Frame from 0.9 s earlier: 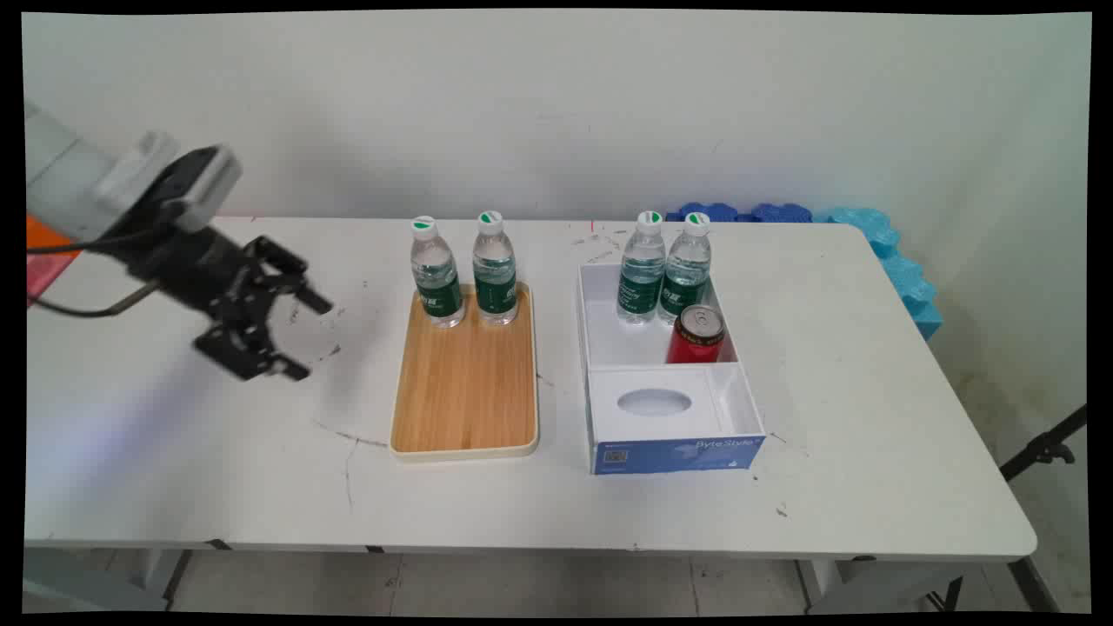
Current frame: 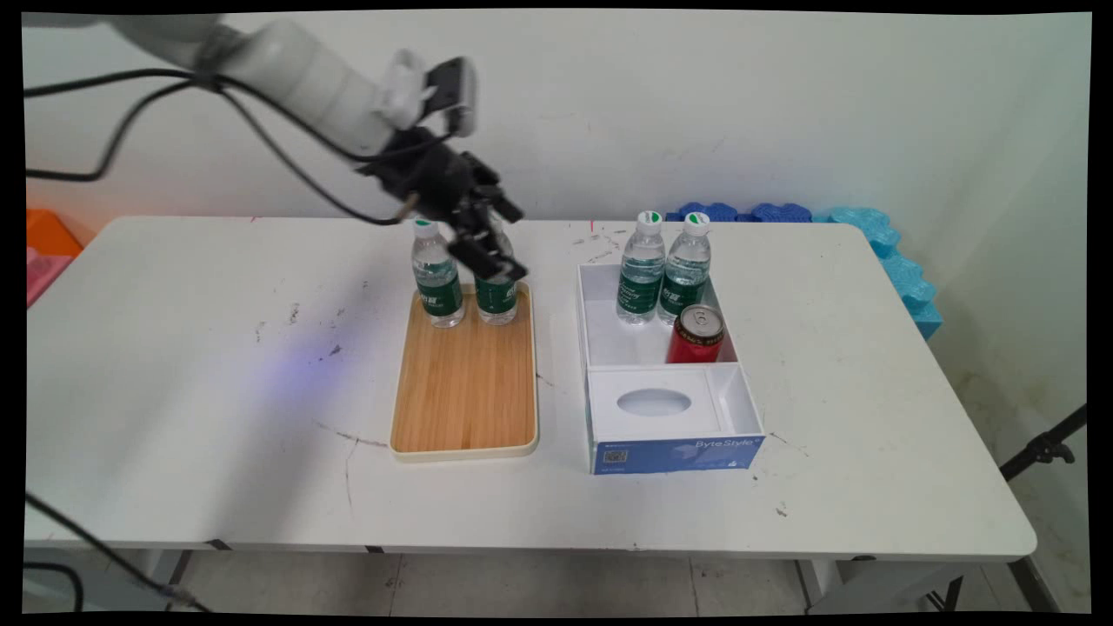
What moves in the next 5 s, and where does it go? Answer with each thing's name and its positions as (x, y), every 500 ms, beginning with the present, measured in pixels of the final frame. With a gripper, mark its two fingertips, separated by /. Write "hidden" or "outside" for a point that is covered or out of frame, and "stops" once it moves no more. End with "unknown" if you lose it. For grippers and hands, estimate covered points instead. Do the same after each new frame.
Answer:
clear water bottle with green label: (642, 271) (642, 271) (642, 271) (642, 271) (640, 259) (637, 227) (587, 238) (526, 261) (485, 289) (483, 314) (497, 329)
black robot gripper: (523, 273)/(518, 216) (597, 266)/(589, 213) (634, 275)/(624, 224) (652, 280)/(642, 235) (654, 266)/(646, 227) (651, 234)/(642, 196) (597, 245)/(592, 207) (533, 266)/(531, 230) (492, 294)/(493, 258) (489, 321)/(491, 284) (496, 344)/(501, 290)

